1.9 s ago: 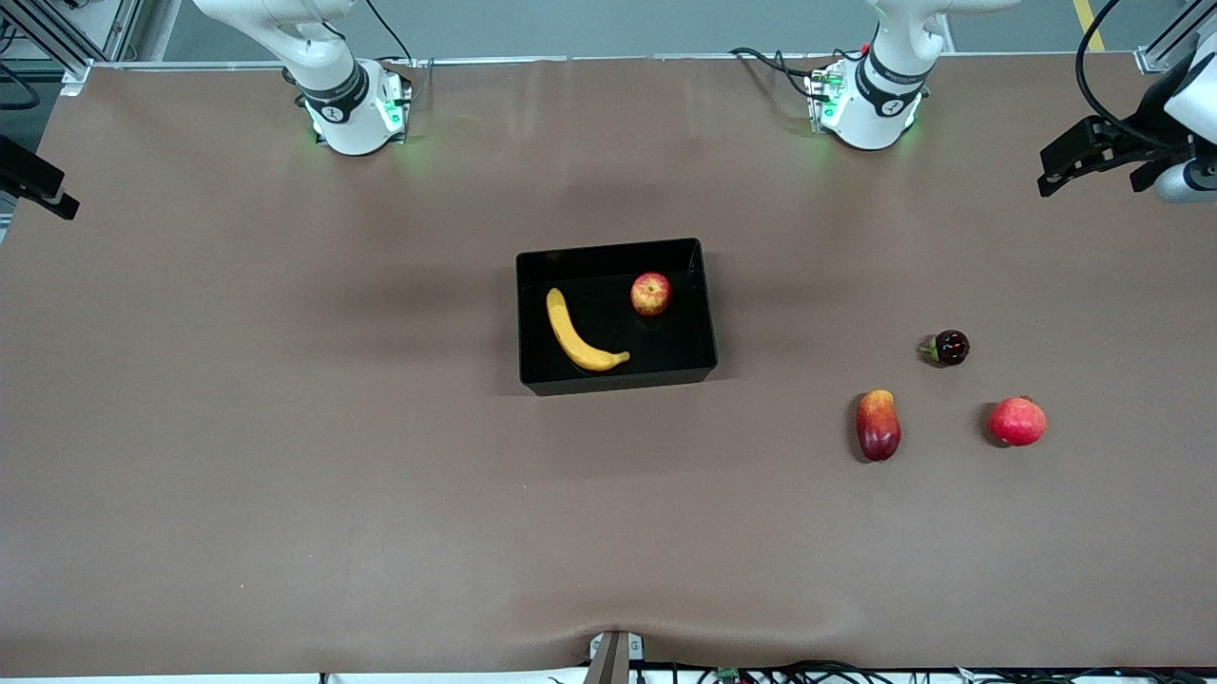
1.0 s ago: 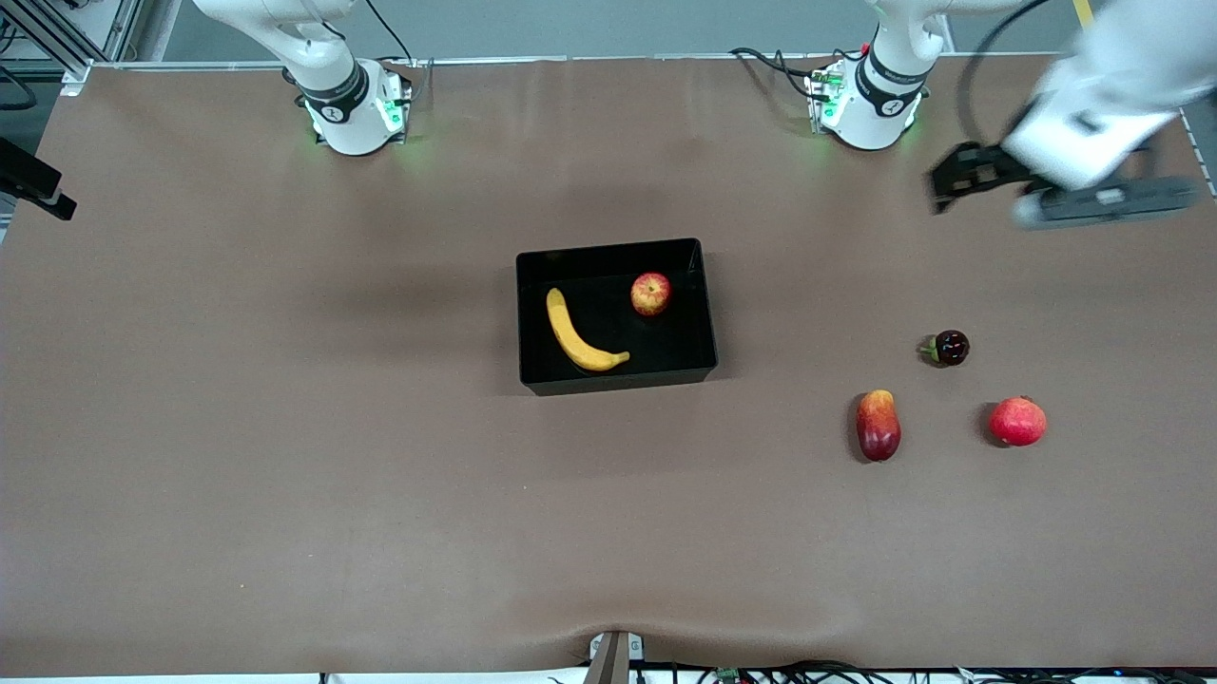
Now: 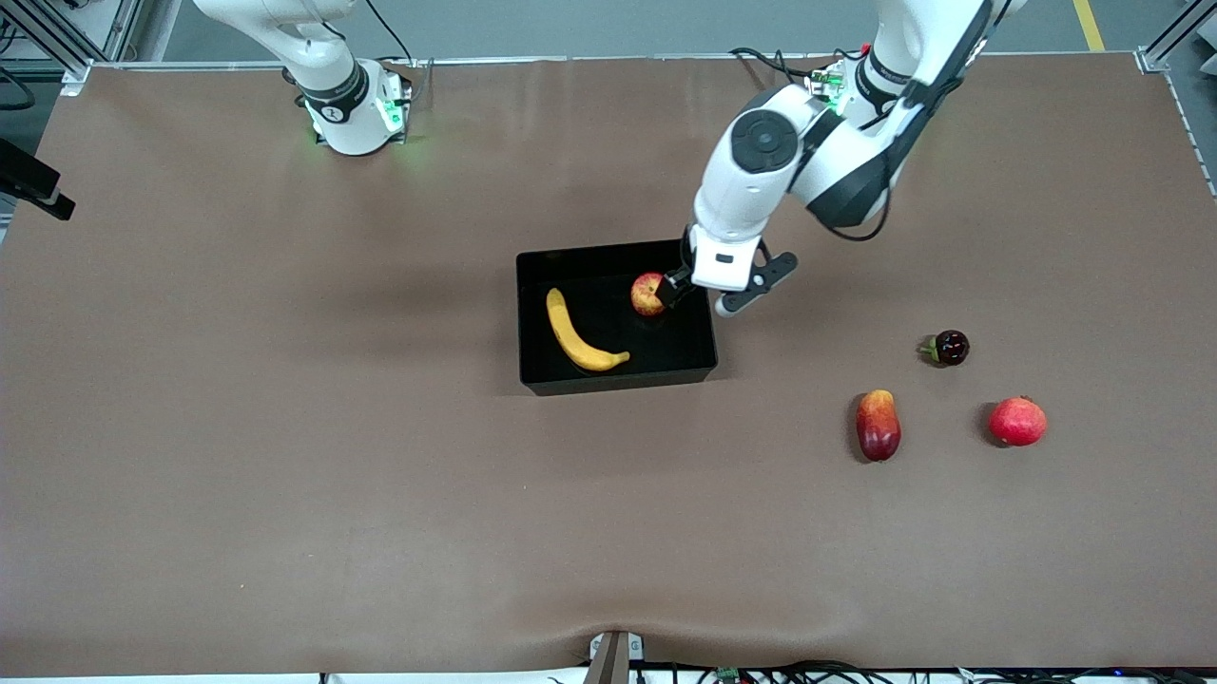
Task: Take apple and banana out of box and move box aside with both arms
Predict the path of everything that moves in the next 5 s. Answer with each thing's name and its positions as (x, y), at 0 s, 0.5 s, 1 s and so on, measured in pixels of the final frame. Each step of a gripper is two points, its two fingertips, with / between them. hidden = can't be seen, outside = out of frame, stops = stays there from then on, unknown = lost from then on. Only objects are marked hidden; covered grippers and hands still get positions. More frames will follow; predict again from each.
red-yellow apple: (650, 293) (650, 295) (650, 295) (647, 296) (638, 306) (707, 322) (791, 339) (849, 348) (871, 345) (893, 342) (901, 347)
robot's left gripper: (670, 304)/(712, 274) (639, 314)/(675, 284) (637, 311)/(672, 282) (631, 304)/(665, 276) (626, 310)/(656, 288) (630, 324)/(665, 296) (742, 356)/(781, 324) (852, 361)/(886, 328) (879, 353)/(912, 329) (876, 346)/(909, 327) (885, 352)/(918, 335)

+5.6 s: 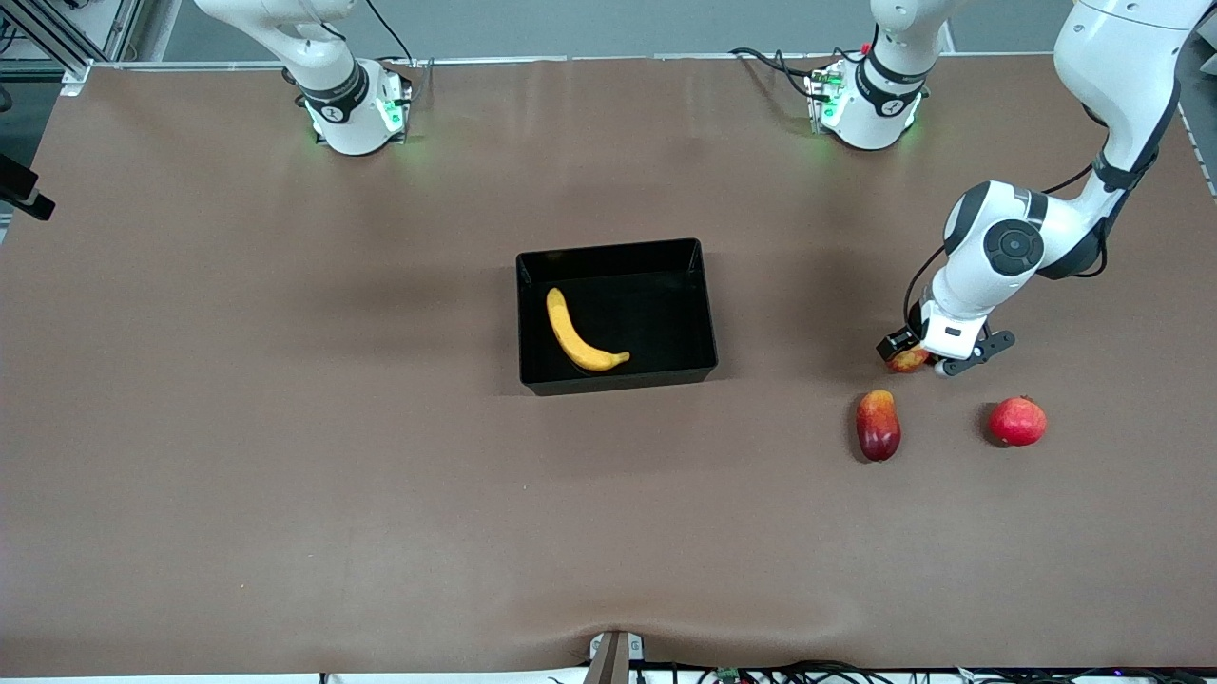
red-yellow apple: (909, 353) (901, 353) (893, 353) stops
robot's left gripper: (887, 356)/(919, 339) (885, 359)/(917, 342) (876, 360)/(915, 340) (842, 344)/(889, 327) (818, 335)/(868, 311) (699, 315)/(754, 296) (580, 341)/(631, 317) (545, 334)/(591, 314) (551, 336)/(595, 318) (552, 333)/(595, 315) (556, 334)/(578, 326)

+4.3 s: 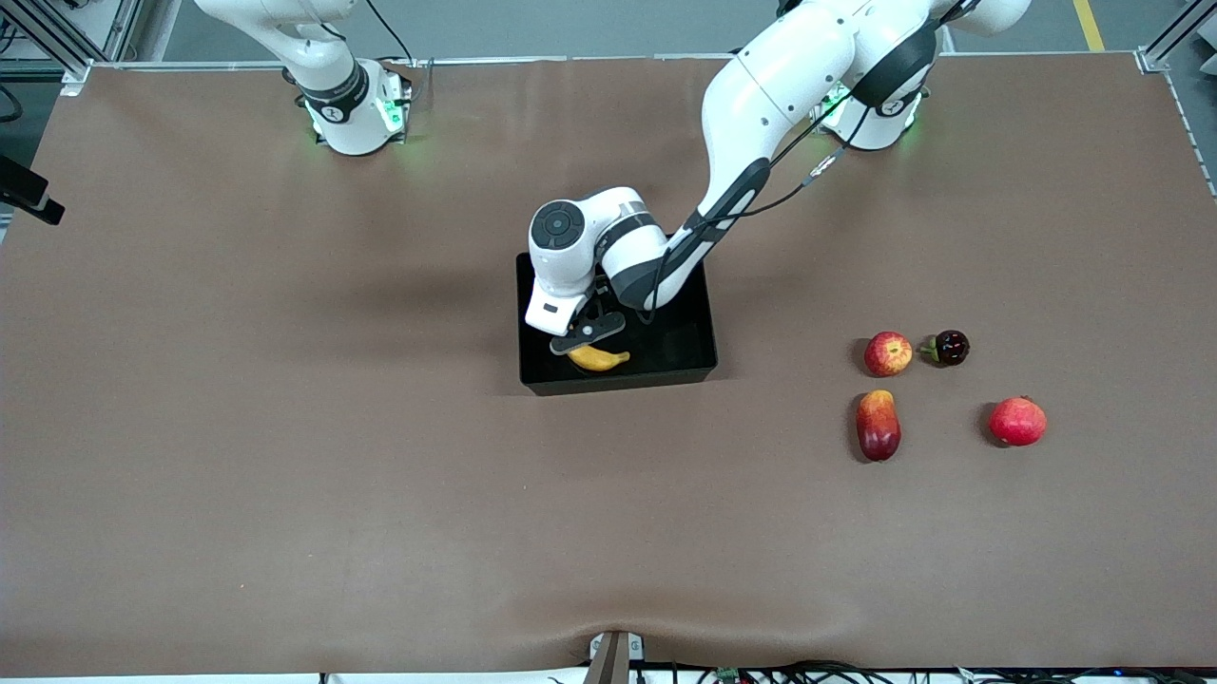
yellow banana: (578, 336) (580, 336) (583, 335) (603, 329) (713, 377) (876, 428) (967, 460) (963, 476) (958, 471) stops
black box: (616, 315) (616, 315) (616, 315) (616, 315) (616, 315) (616, 315) (616, 315) (616, 315) (616, 315) (613, 317) (581, 329)
robot's left gripper: (551, 334)/(594, 316) (553, 334)/(587, 321) (557, 336)/(575, 329) (560, 320)/(580, 312) (665, 375)/(685, 361) (868, 440)/(888, 426) (941, 456)/(961, 449) (937, 465)/(956, 463) (929, 457)/(948, 456) (919, 455)/(947, 455) (935, 451)/(989, 453)
robot's right gripper: outside/(57, 216) outside/(56, 216) outside/(57, 217) outside/(58, 219) (7, 236)/(87, 245) (89, 274)/(160, 280) (256, 311)/(312, 316) (424, 320)/(477, 326) (477, 336)/(527, 337) (504, 332)/(528, 332) (507, 326)/(510, 326)

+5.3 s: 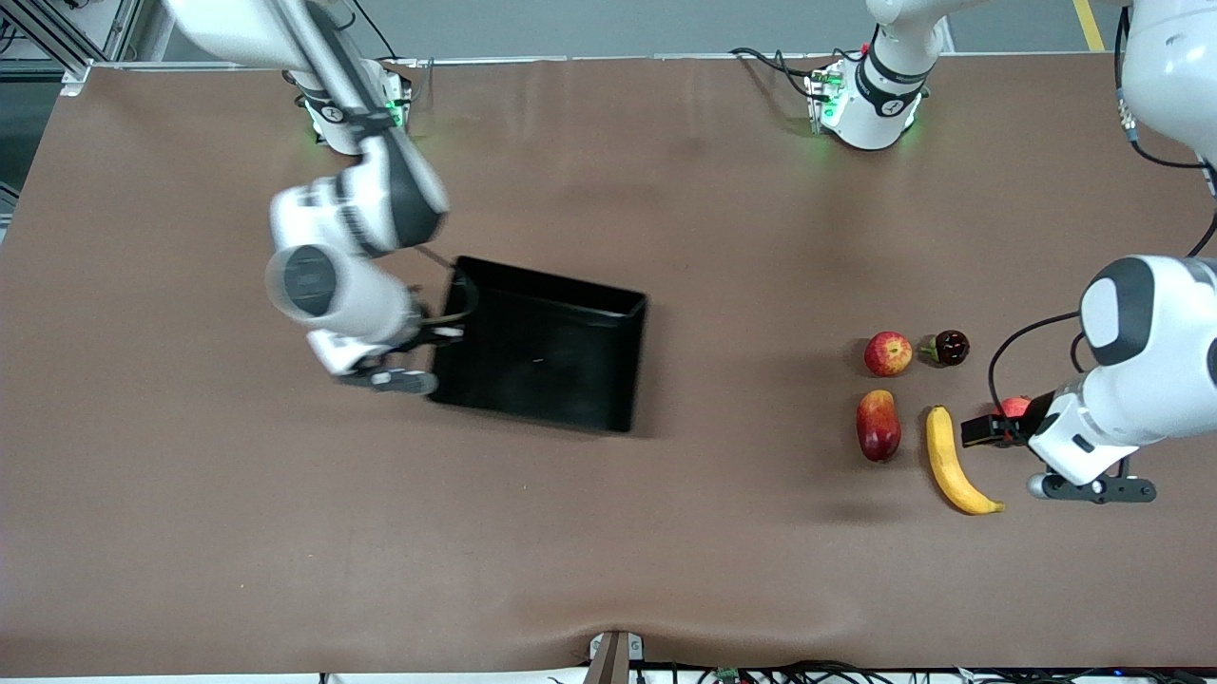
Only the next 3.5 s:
black box: (538, 344) (351, 341) (251, 337) stops
robot's left gripper: (966, 442)/(1027, 445) (1008, 402)/(1078, 398) (1063, 331)/(1148, 323) (1065, 270)/(1153, 260) (1070, 243)/(1158, 231) (1081, 225)/(1173, 216) (1065, 188)/(1151, 175) (1068, 188)/(1151, 171)
robot's right gripper: (442, 338)/(445, 339) (205, 346)/(209, 346) (151, 342)/(154, 342) (149, 346)/(162, 346) (45, 367)/(98, 359) outside/(28, 408) outside/(36, 341) outside/(24, 288)

